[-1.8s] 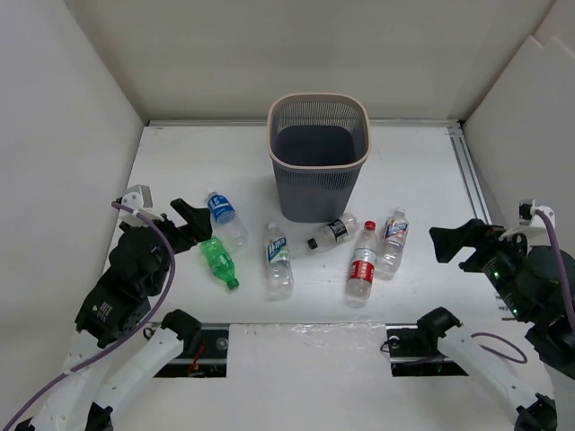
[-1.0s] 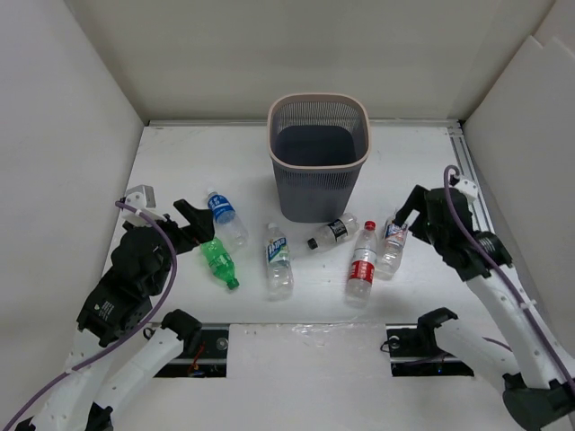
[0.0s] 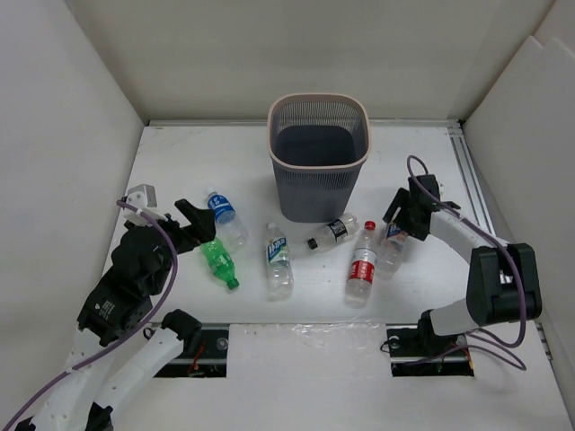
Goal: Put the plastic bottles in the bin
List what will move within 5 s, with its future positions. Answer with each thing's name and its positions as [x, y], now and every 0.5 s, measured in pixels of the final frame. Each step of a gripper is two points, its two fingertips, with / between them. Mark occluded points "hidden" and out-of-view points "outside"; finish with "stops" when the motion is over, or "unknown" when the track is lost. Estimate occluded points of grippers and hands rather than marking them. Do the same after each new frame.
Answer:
clear bottle with blue-orange label: [392, 245] [400, 237] [374, 215] [349, 193] [322, 165] [309, 129] [296, 92] [314, 110] [319, 169] [319, 182] [319, 182]
red-label bottle with red cap: [362, 264] [340, 259] [340, 256] stops
robot's left gripper: [181, 219]/[213, 209] [182, 219]/[214, 209] [226, 201]/[253, 205] [277, 179]/[291, 200] [287, 176]/[297, 200] [290, 174]/[296, 202] [289, 130]/[299, 138] [301, 92]/[330, 94] [290, 85]/[320, 90] [238, 140]/[269, 151] [230, 165]/[262, 173]
robot's right gripper: [387, 219]/[409, 232] [397, 219]/[413, 228] [425, 189]/[440, 197] [380, 174]/[383, 167] [313, 145]/[315, 134] [279, 156]/[281, 143] [318, 123]/[331, 112] [382, 146]/[410, 148] [379, 195]/[404, 214] [363, 224]/[376, 250] [354, 233]/[365, 260]

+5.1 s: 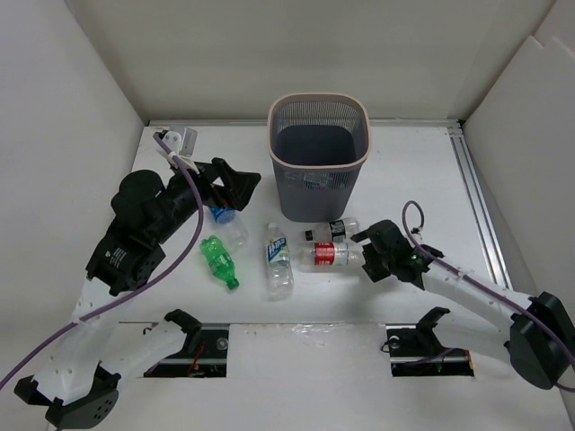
red-label bottle with red cap: [340, 254] [333, 260] [348, 268] [370, 243] [331, 208] [298, 203] [286, 141] [313, 138] [319, 168] [320, 176] [320, 176]
robot's left gripper: [228, 165]/[260, 173] [224, 170]/[256, 175] [220, 172]/[251, 177] [273, 181]/[292, 199] [283, 195]/[294, 220] [296, 207]/[298, 233] [297, 162]/[302, 167] [301, 91]/[330, 95] [271, 88]/[304, 94] [208, 149]/[238, 164] [199, 171]/[230, 182]
robot's right gripper: [353, 237]/[364, 263] [347, 241]/[355, 264] [360, 256]/[364, 266] [381, 219]/[386, 225] [331, 186]/[337, 181] [293, 184]/[297, 176] [309, 160]/[329, 148] [372, 172]/[397, 173] [359, 209]/[383, 227] [351, 212]/[365, 236] [344, 214]/[356, 238]

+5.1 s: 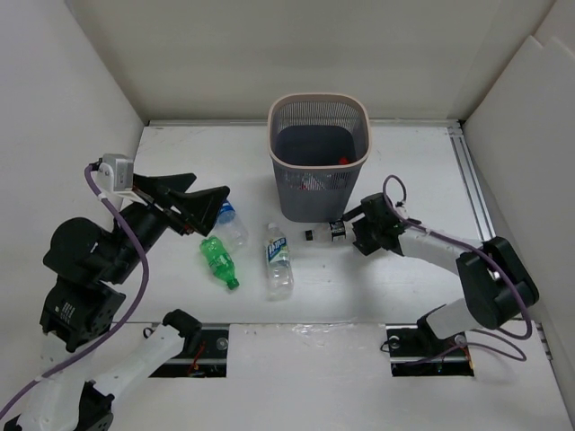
small Pepsi bottle with black cap: [333, 232] [335, 245] [336, 241] [335, 212] [307, 200] [317, 157] [326, 114] [326, 154] stops
robot's left gripper: [199, 172]/[230, 183] [189, 177]/[220, 189] [245, 177]/[268, 199] [286, 194]/[291, 227] [294, 193]/[297, 223] [298, 181]/[299, 192] [318, 90]/[337, 98] [276, 89]/[309, 85] [186, 158]/[213, 138] [213, 214]/[237, 198] [221, 215]/[237, 203]
robot's right gripper: [344, 217]/[355, 240] [343, 221]/[353, 239] [348, 223]/[362, 232] [341, 189]/[354, 179] [299, 196]/[307, 178] [292, 171]/[310, 150] [415, 167]/[431, 158] [391, 182]/[419, 180] [379, 192]/[408, 188] [365, 205]/[393, 199] [360, 213]/[386, 205]

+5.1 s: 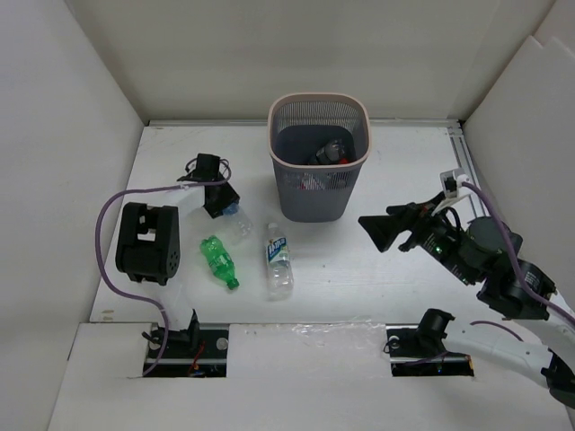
blue-label bottle: [232, 214] [220, 178] [230, 144] [236, 150] [258, 141] [296, 128] [299, 144] stops
green bottle: [219, 261] [219, 261] [219, 261] [219, 261] [219, 261] [219, 261] [219, 261] [219, 261] [220, 261] [224, 252] [227, 222]
robot's left gripper: [226, 210]/[234, 204] [210, 166]/[219, 158] [234, 137]/[242, 137] [244, 149]/[249, 152] [226, 140]/[247, 138] [193, 193]/[220, 176] [203, 245]/[227, 226] [205, 248]/[228, 227] [206, 260]/[226, 240] [211, 251]/[223, 240] [216, 184]/[228, 179]
robot's right gripper: [359, 215]/[385, 206] [343, 218]/[362, 199] [255, 200]/[277, 179] [216, 205]/[234, 181] [246, 156]/[259, 148] [302, 109]/[333, 105] [324, 114]/[358, 113] [328, 143]/[360, 135] [338, 157]/[369, 148] [319, 201]/[344, 185] [277, 251]/[291, 225]

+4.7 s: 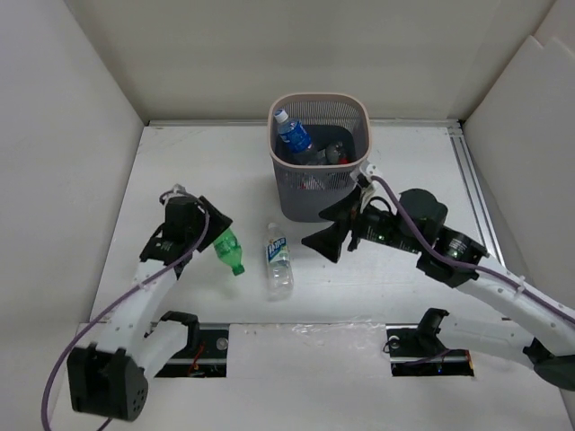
green bottle: [226, 245] [227, 204] [230, 210] [256, 164] [330, 109] [310, 147] [295, 175] [295, 177] [295, 177] [295, 177] hidden
clear bottle with blue-green label: [279, 261] [279, 261] [279, 261] [279, 261] [279, 261] [279, 261] [279, 261] [281, 261] [269, 232] [274, 214] [287, 210]
robot's left gripper: [216, 231]/[228, 221] [226, 179]/[238, 179] [234, 183]/[245, 186] [213, 162]/[235, 165] [230, 192]/[252, 188] [260, 229]/[286, 226] [257, 246]/[287, 240] [276, 249]/[287, 247] [271, 214]/[283, 213] [277, 194]/[288, 200] [292, 192]/[306, 203]
robot's right gripper: [302, 238]/[318, 214] [248, 241]/[265, 217] [209, 224]/[222, 201] [236, 168]/[251, 156] [313, 76]/[339, 74] [330, 96]/[361, 96] [332, 170]/[360, 162] [337, 180]/[364, 171] [318, 236]/[332, 214] [282, 262]/[282, 234] [267, 243]/[265, 228]

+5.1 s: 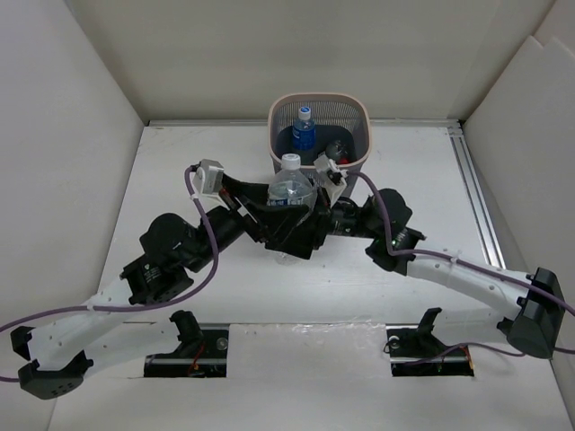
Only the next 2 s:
clear bottle with blue-green label: [290, 209] [318, 114] [306, 153] [302, 160] [301, 162]
robot's left gripper: [285, 187]/[307, 204] [252, 176]/[277, 185] [226, 177]/[256, 177] [195, 180]/[231, 174] [139, 199]/[172, 190]
robot's right gripper: [265, 241]/[263, 220] [286, 133]/[297, 123] [312, 106]/[332, 101] [355, 120]/[388, 119] [433, 176]/[471, 180]

